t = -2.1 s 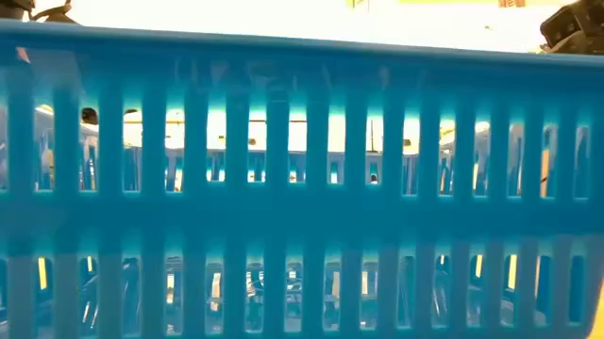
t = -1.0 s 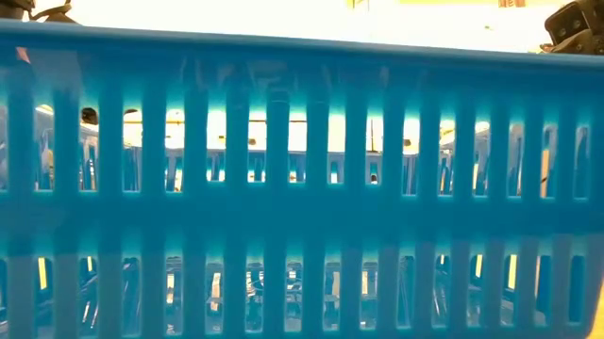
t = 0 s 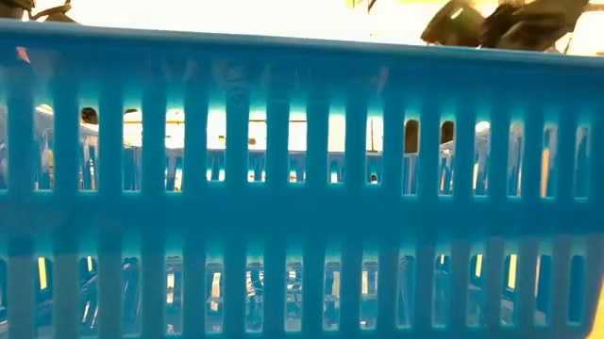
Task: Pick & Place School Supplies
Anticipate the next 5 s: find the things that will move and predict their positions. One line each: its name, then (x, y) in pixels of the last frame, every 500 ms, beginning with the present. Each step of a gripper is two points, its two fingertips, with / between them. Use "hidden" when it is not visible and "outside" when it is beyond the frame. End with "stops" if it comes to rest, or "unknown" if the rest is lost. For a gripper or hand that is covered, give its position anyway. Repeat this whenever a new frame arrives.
red-handled pliers: hidden hidden hidden hidden (358, 125) (370, 43) (342, 32) (342, 26) (345, 20) (346, 21) (286, 42)
left gripper: (134, 111)/(128, 109) (134, 111)/(128, 109) (134, 111)/(128, 109) (134, 111)/(128, 109) (135, 96)/(129, 94) (138, 58)/(132, 57) (172, 38)/(166, 37) (237, 30)/(234, 27) (316, 24)/(320, 1) (337, 28)/(342, 4) (280, 44)/(282, 27)
right gripper: (401, 160)/(425, 160) (380, 184)/(408, 184) (370, 198)/(392, 198) (367, 185)/(375, 185) (356, 127)/(361, 129) (353, 39)/(357, 43) (347, 23)/(351, 14) (344, 13)/(350, 5) (348, 3)/(353, 0) (349, 3)/(354, 0) (349, 12)/(354, 4)

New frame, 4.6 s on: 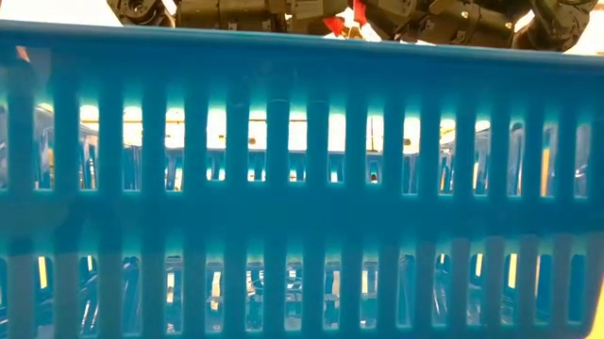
red-handled pliers: (346, 21) (270, 47) (195, 74) hidden hidden hidden hidden hidden hidden hidden hidden
left gripper: (342, 28)/(346, 5) (265, 48)/(266, 32) (187, 67)/(185, 60) (153, 99)/(148, 94) (146, 138)/(141, 134) (139, 177)/(134, 173) (142, 188)/(132, 184) (147, 192)/(131, 187) (159, 185)/(143, 175) (191, 128)/(189, 106) (193, 72)/(192, 53)
right gripper: (349, 3)/(354, 0) (348, 14)/(354, 5) (348, 25)/(353, 11) (347, 30)/(353, 14) (347, 31)/(352, 16) (346, 33)/(352, 18) (346, 33)/(352, 18) (346, 33)/(352, 18) (346, 33)/(352, 18) (351, 50)/(358, 37) (369, 111)/(383, 108)

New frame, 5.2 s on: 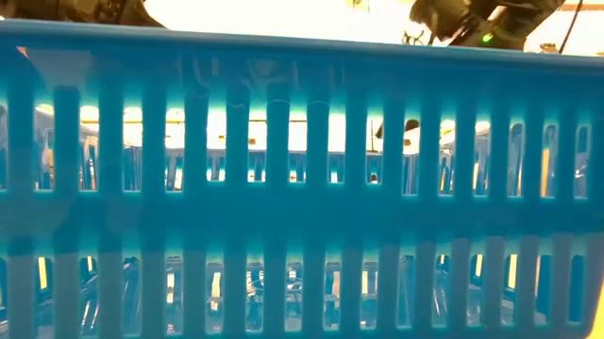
left gripper: (193, 49)/(192, 32) (203, 23)/(193, 1) (180, 27)/(171, 9) (137, 52)/(130, 35) (127, 60)/(121, 43) stops
right gripper: (376, 136)/(393, 136) (398, 169)/(419, 169) (400, 180)/(422, 180) (400, 183)/(423, 183) (400, 191)/(424, 191) (399, 197)/(423, 197) (398, 201)/(421, 201) (403, 202)/(415, 202) (404, 202)/(412, 202) (397, 172)/(405, 172) (389, 136)/(397, 136)

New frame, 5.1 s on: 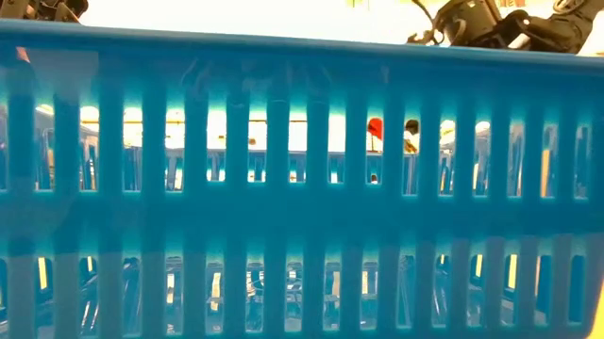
red-handled pliers: (389, 134) (395, 101) (381, 59) (354, 47) (331, 41) (327, 40) stops
left gripper: (128, 60)/(122, 43) (139, 58)/(133, 43) (158, 50)/(152, 40) (189, 41)/(189, 33) (226, 35)/(231, 29) (284, 33)/(286, 16) (310, 35)/(317, 14) (320, 36)/(328, 14) (321, 36)/(329, 14) (327, 37)/(336, 12) (330, 25)/(334, 16)
right gripper: (387, 126)/(394, 126) (386, 85)/(394, 87) (373, 56)/(379, 60) (350, 41)/(354, 47) (329, 30)/(333, 37) stops

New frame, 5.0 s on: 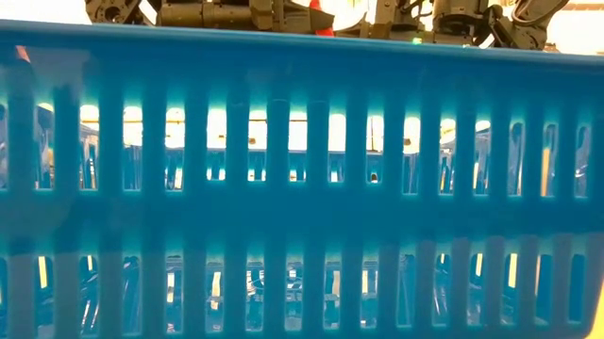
red-handled pliers: (326, 40) (323, 46) (316, 55) (292, 70) hidden (173, 126) hidden hidden hidden hidden hidden
left gripper: (330, 24)/(334, 16) (330, 28)/(334, 22) (324, 33)/(327, 28) (290, 42)/(290, 36) (220, 71)/(220, 65) (168, 115)/(168, 109) (162, 162)/(159, 158) (166, 184)/(161, 181) (172, 196)/(164, 192) (183, 196)/(155, 190) (198, 168)/(172, 164)
right gripper: (327, 32)/(330, 39) (328, 34)/(328, 43) (329, 36)/(327, 48) (333, 39)/(330, 50) (340, 40)/(336, 51) stops

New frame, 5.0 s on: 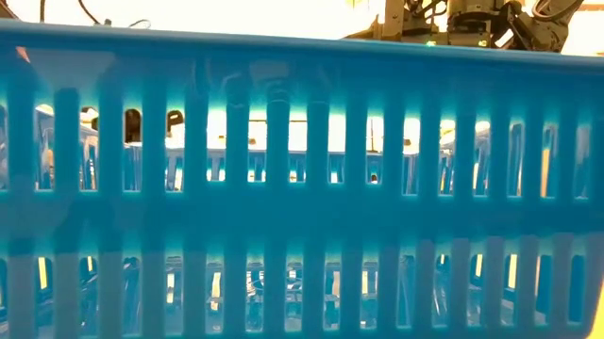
small red item: hidden hidden hidden hidden hidden hidden hidden hidden (335, 175) (336, 144) hidden
left gripper: (198, 168)/(172, 164) (201, 139)/(176, 135) (204, 110)/(180, 106) (214, 105)/(190, 101) (229, 116)/(204, 112) (241, 124)/(215, 121) (241, 124)/(215, 121) (241, 124)/(215, 121) (240, 125)/(215, 121) (239, 121)/(213, 117) (238, 111)/(213, 107)
right gripper: (341, 39)/(337, 51) (336, 84)/(344, 92) (331, 129)/(352, 134) (329, 159)/(358, 161) (329, 180)/(364, 178) (328, 196)/(367, 193) (333, 199)/(359, 196) (335, 195)/(353, 192) (330, 171)/(347, 171) (336, 133)/(353, 135) (365, 112)/(381, 113)

